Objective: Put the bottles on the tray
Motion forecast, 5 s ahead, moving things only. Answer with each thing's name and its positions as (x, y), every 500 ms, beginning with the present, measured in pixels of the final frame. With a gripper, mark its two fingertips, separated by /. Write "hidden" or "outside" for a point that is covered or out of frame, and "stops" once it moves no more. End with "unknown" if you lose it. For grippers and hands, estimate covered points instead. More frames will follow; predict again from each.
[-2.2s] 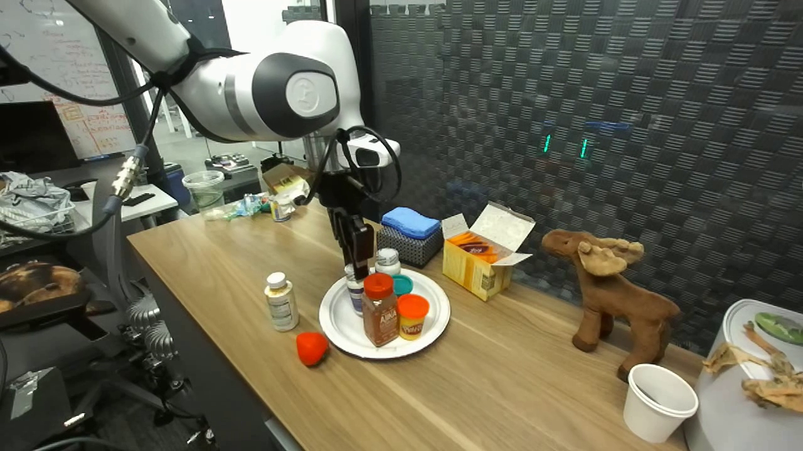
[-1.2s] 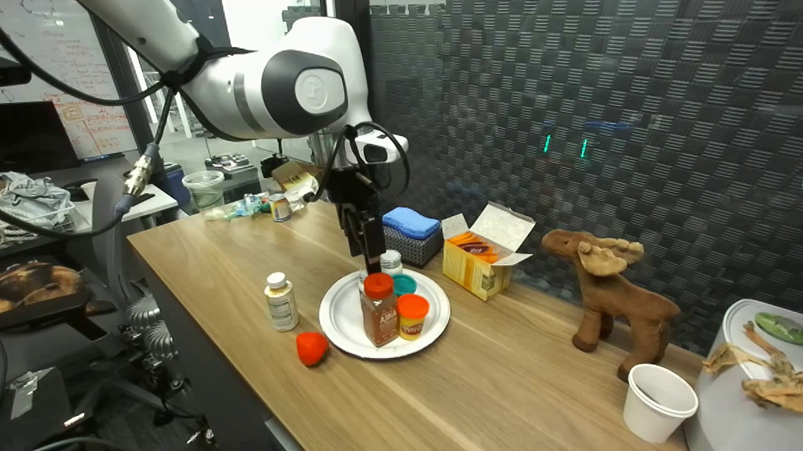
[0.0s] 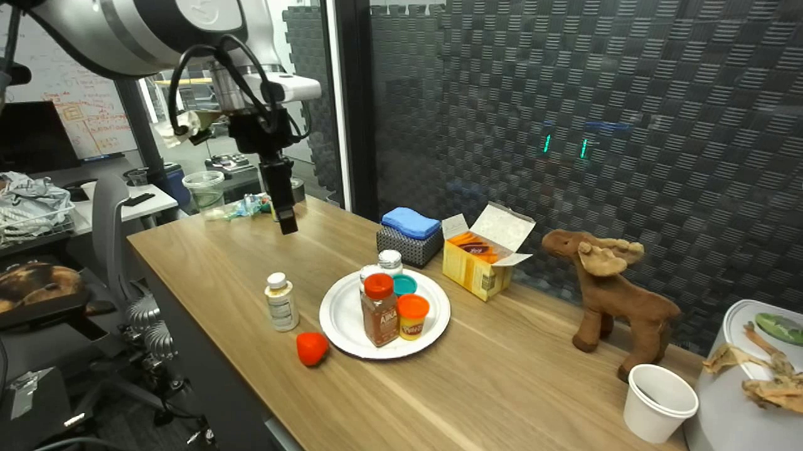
cream bottle with white cap: (281, 303) (281, 303) (281, 303) (281, 303) (284, 298) (291, 288) (324, 257) (338, 271) (345, 281) (350, 279) (356, 279)
gripper: (292, 231)/(285, 214) (272, 258)/(265, 234) (278, 286)/(270, 255) (275, 297)/(268, 267) (279, 292)/(275, 281) (286, 278)/(283, 269) (320, 242)/(316, 234) (334, 255)/(330, 247) (342, 266)/(339, 258) (347, 267)/(343, 259) (356, 266)/(349, 252)

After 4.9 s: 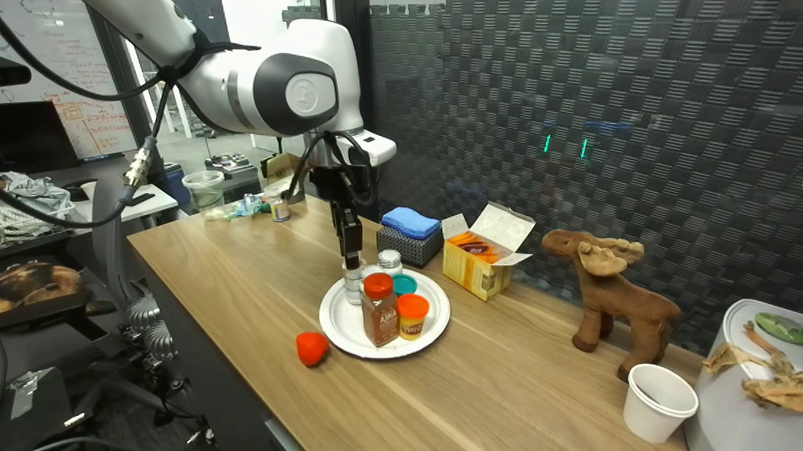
red toy strawberry: (312, 348) (312, 348) (312, 348) (312, 348) (312, 348) (312, 348) hidden hidden hidden hidden (338, 302)
gripper: (354, 267)/(348, 255) (359, 255)/(347, 233) (334, 247)/(323, 225) (306, 305)/(299, 273) (311, 335)/(299, 299) (308, 357)/(295, 316) (308, 371)/(295, 333) (308, 368)/(300, 346) (294, 345)/(287, 324) (301, 321)/(292, 302) (325, 317)/(314, 296)

